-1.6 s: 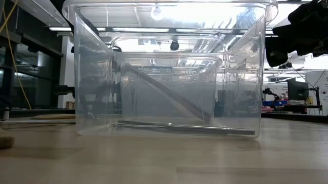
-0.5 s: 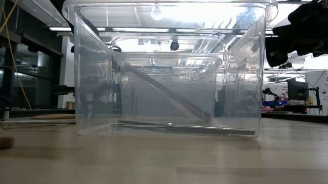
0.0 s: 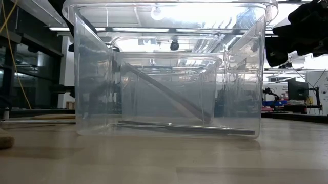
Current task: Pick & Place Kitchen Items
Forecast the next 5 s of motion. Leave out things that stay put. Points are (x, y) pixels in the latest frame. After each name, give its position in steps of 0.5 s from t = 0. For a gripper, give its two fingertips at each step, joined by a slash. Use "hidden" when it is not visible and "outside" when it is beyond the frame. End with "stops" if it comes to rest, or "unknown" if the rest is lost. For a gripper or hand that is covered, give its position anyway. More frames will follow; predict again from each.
metal table knife: hidden hidden (94, 100) (94, 92) (93, 76) (91, 58) (88, 39) (92, 31) (97, 24) (101, 16) (111, 12)
robot's left gripper: (78, 121)/(81, 121) (83, 114)/(86, 114) (88, 105)/(91, 105) (93, 90)/(95, 90) (98, 74)/(99, 73) (97, 60)/(98, 59) (96, 48)/(97, 47) (97, 37)/(97, 35) (99, 30)/(99, 28) (106, 19)/(106, 17) (118, 12)/(118, 9)

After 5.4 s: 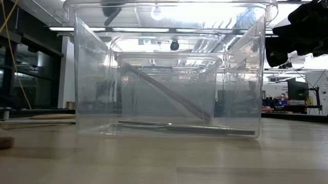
large clear plastic bin: (170, 68) (167, 68) (164, 68) (162, 68) stops
metal table knife: (119, 9) (134, 16) (142, 31) (157, 50) (170, 64) (173, 67) (172, 68) (174, 116) (174, 128) stops
metal table knife: (187, 128) (185, 128) (183, 127) (180, 127) stops
robot's left gripper: (137, 1)/outside (145, 12)/(144, 9) (144, 39)/(142, 38) (145, 70)/(143, 70) (153, 83)/(150, 83) (154, 84)/(150, 85) (153, 85)/(149, 85) (156, 84)/(147, 85) (152, 48)/(147, 46) (118, 30)/(119, 27) (99, 30)/(102, 28)

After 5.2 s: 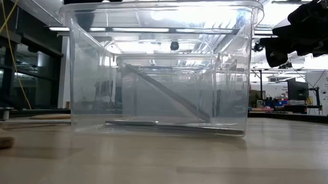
robot's left gripper: (83, 34)/(87, 32) (59, 51)/(62, 50) (41, 73)/(45, 71) (20, 101)/(26, 98) (21, 114)/(27, 113) (21, 120)/(26, 120) (18, 126)/(22, 127) (16, 131)/(20, 133) (14, 131)/(17, 134) (11, 132)/(12, 134) (9, 133)/(9, 133)

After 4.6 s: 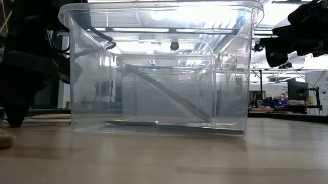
metal table knife: (36, 122) (34, 118) (33, 113) (34, 101) (41, 77) (52, 46) (64, 13) (89, 4) (111, 9) (127, 11) (135, 11)
robot's left gripper: (10, 132)/(11, 133) (9, 132)/(9, 133) (8, 124)/(8, 125) (21, 105)/(22, 105) (34, 81)/(35, 80) (58, 47)/(59, 45) (89, 4)/(89, 1) outside outside outside outside

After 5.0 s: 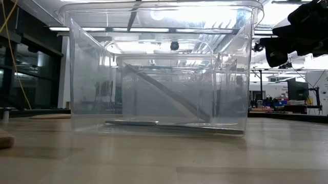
large clear plastic bin: (161, 69) (161, 69) (158, 69) (154, 69) (150, 69) (147, 69) stops
metal table knife: (174, 128) (174, 128) (172, 127) (169, 127) (165, 126) (162, 127) stops
metal table knife: (135, 11) (140, 17) (149, 36) (160, 63) (165, 85) (167, 104) (165, 126) stops
metal table knife: (179, 127) (179, 127) (177, 127) (174, 126) (170, 126) (167, 127) stops
robot's left gripper: outside outside (167, 35)/(165, 35) (159, 73)/(157, 73) (161, 82)/(157, 82) (161, 81)/(157, 82) (168, 76)/(160, 77) (178, 56)/(170, 55) (177, 34)/(171, 33) (163, 14)/(159, 9) (126, 6)/(120, 0)

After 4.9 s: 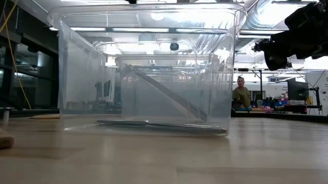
wooden utensil: (6, 139) (6, 139) (6, 139) (6, 139) (6, 139) (6, 139) (6, 139) (6, 139) hidden hidden (7, 81)
robot's left gripper: (133, 7)/(127, 2) (103, 4)/outside (63, 23)/(44, 16) (34, 73)/outside (4, 110)/outside (11, 127)/outside (9, 131)/outside (2, 133)/outside outside outside outside

